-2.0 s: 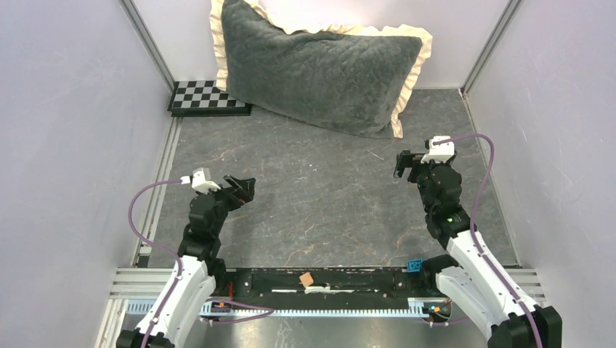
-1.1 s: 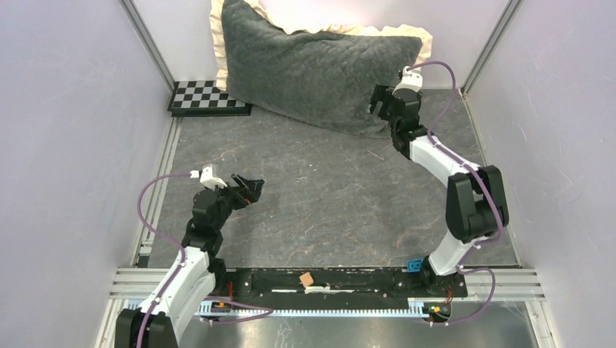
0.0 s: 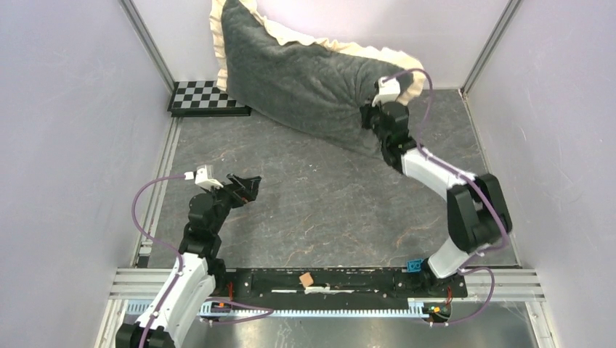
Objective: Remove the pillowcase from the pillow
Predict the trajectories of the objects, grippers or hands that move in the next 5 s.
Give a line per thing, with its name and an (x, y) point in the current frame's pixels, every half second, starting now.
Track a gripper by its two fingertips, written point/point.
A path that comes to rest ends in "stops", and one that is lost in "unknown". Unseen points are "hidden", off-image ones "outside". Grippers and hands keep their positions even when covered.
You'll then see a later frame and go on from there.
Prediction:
ruffled grey and cream pillowcase: (314, 83) (291, 123) (297, 143) (299, 148) (296, 151) (292, 156) stops
robot's left gripper: (240, 182)/(259, 177) (242, 182)/(260, 177) (229, 166)/(245, 157) (248, 172)/(265, 159) (295, 169)/(319, 169) (296, 160)/(322, 162) (317, 147)/(342, 152) (301, 153)/(316, 152) (302, 153)/(316, 153) (301, 156)/(315, 156) (300, 158)/(317, 158)
robot's right gripper: (363, 106)/(363, 106) (353, 163)/(364, 160) (366, 176)/(386, 169) (364, 157)/(388, 150) (351, 190)/(368, 180) (349, 185)/(373, 170) (366, 171)/(395, 164) (345, 146)/(374, 146) (351, 147)/(378, 154) (381, 171)/(408, 178) (372, 183)/(395, 183)

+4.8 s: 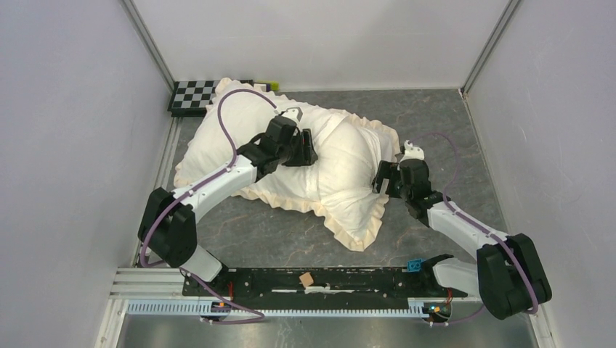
ruffled grey and cream pillowcase: (289, 157) (288, 160) (287, 162) (287, 162) (286, 162) (285, 162) (283, 162) (283, 161) (282, 161) (278, 163) (278, 164)
white pillow: (289, 154) (287, 155) (285, 157) (283, 156) (281, 156) (277, 155) (273, 154) stops
robot's left gripper: (301, 157)/(316, 157) (297, 155)/(317, 157) (320, 176)/(343, 186) (326, 170)/(353, 183) (325, 180)/(336, 185) (322, 171)/(322, 171) (313, 162)/(313, 162) (311, 157)/(311, 157) (312, 163)/(312, 163) (322, 164)/(322, 164) (325, 162)/(325, 162)
robot's right gripper: (375, 181)/(399, 184) (365, 190)/(381, 187) (355, 203)/(371, 197) (356, 202)/(372, 196) (357, 202)/(374, 196) (357, 198)/(375, 193) (352, 193)/(370, 188) (350, 192)/(369, 187) (347, 197)/(366, 189) (333, 218)/(349, 205) (319, 233)/(336, 214)

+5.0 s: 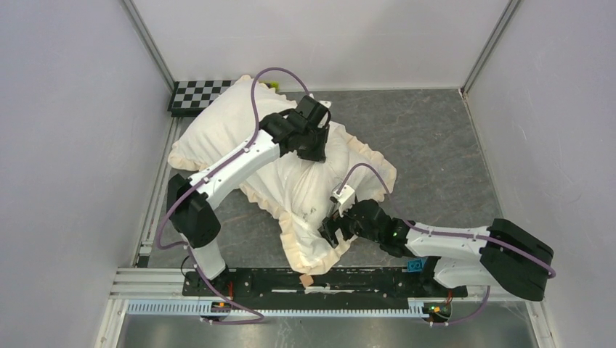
ruffled grey and cream pillowcase: (278, 164) (281, 164) (275, 160) (277, 157) (277, 160) (274, 165) (272, 165) (272, 165) (271, 164) (266, 163) (266, 163)
robot's left gripper: (323, 158)/(323, 158) (306, 155)/(306, 155) (292, 182)/(292, 182) (282, 181)/(282, 181) (279, 185)/(279, 185) (285, 187)/(285, 187) (287, 187)/(287, 187) (287, 187)/(287, 187) (283, 186)/(283, 186) (276, 190)/(276, 190) (296, 191)/(314, 200)
robot's right gripper: (320, 234)/(337, 216) (334, 219)/(355, 206) (352, 202)/(375, 195) (366, 188)/(387, 191) (366, 191)/(385, 190) (359, 184)/(380, 175) (349, 202)/(367, 188) (343, 207)/(360, 193) (381, 174)/(400, 176) (371, 180)/(388, 181) (357, 196)/(372, 186)

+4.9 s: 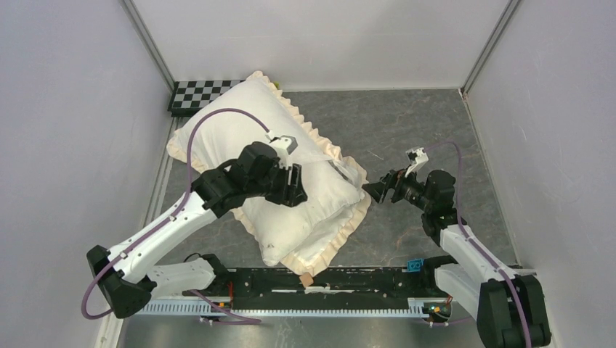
white pillow: (269, 166) (269, 166) (269, 164) (270, 162) (275, 160) (280, 160) (287, 158) (290, 159) stops
robot's left gripper: (291, 192)/(307, 198) (277, 172)/(303, 180) (266, 168)/(289, 172) (266, 169)/(289, 173) (277, 171)/(301, 178) (291, 166)/(312, 174) (251, 162)/(268, 159) (264, 164)/(276, 160) (276, 167)/(289, 164) (274, 169)/(287, 166) (271, 166)/(284, 165)
robot's right gripper: (363, 186)/(379, 179) (340, 212)/(353, 202) (322, 226)/(337, 224) (328, 206)/(328, 206) (357, 198)/(357, 198) (355, 200)/(355, 200) (367, 184)/(367, 184) (357, 189)/(377, 180) (356, 207)/(375, 198) (351, 220)/(364, 213) (344, 213)/(344, 213)

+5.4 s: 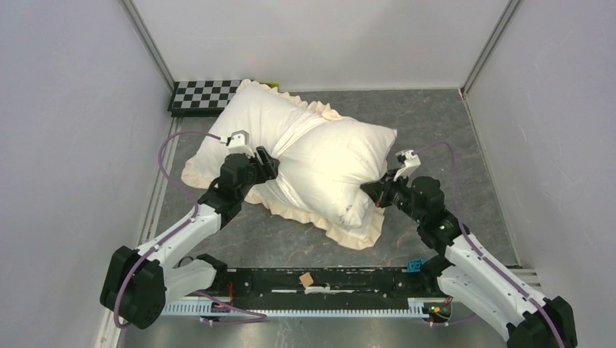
ruffled grey and cream pillowcase: (276, 158) (283, 158) (282, 159) (275, 157) (269, 155) (271, 152) (275, 150) (273, 151) (268, 152) stops
white pillow: (295, 157) (304, 156) (301, 154) (294, 151) (292, 147) (298, 143) (308, 142) (301, 148) (287, 158) stops
robot's left gripper: (260, 164)/(277, 161) (250, 169)/(271, 163) (277, 162)/(295, 160) (303, 204)/(317, 206) (298, 216)/(318, 213) (288, 192)/(288, 192) (262, 190)/(262, 190) (257, 180)/(271, 173) (255, 173)/(276, 167) (251, 186)/(275, 181) (239, 189)/(263, 180)
robot's right gripper: (364, 184)/(364, 184) (387, 176)/(387, 176) (364, 178)/(364, 178) (350, 169)/(350, 169) (352, 159)/(352, 159) (361, 158)/(361, 158) (389, 153)/(389, 153) (359, 163)/(359, 163) (326, 207)/(327, 205) (332, 208)/(347, 190) (381, 165)/(413, 159)

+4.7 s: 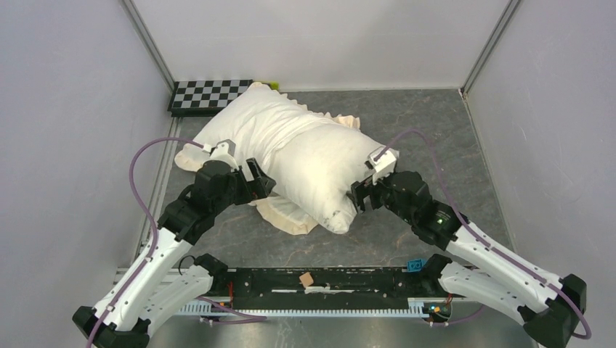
ruffled grey and cream pillowcase: (267, 147) (268, 147) (275, 138) (317, 135) (327, 137) (324, 140) (323, 141) (324, 142) (332, 148) (344, 159) (345, 161)
white pillow: (287, 154) (288, 159) (287, 163) (305, 167) (309, 167) (309, 167) (309, 167) (307, 163) (304, 163) (309, 167) (309, 168)
robot's left gripper: (249, 187)/(274, 181) (234, 192)/(257, 180) (247, 192)/(267, 178) (251, 162)/(273, 151) (249, 167)/(275, 159) (291, 188)/(322, 196) (294, 195)/(321, 202) (294, 192)/(294, 192) (266, 188)/(266, 188) (244, 185)/(244, 185) (236, 184)/(236, 184)
robot's right gripper: (348, 191)/(372, 175) (379, 161)/(411, 156) (329, 191)/(350, 175) (312, 218)/(329, 191) (353, 183)/(381, 170) (357, 191)/(382, 181) (349, 198)/(364, 189) (350, 198)/(352, 198) (376, 173)/(376, 173) (402, 168)/(402, 168) (403, 168)/(408, 170)

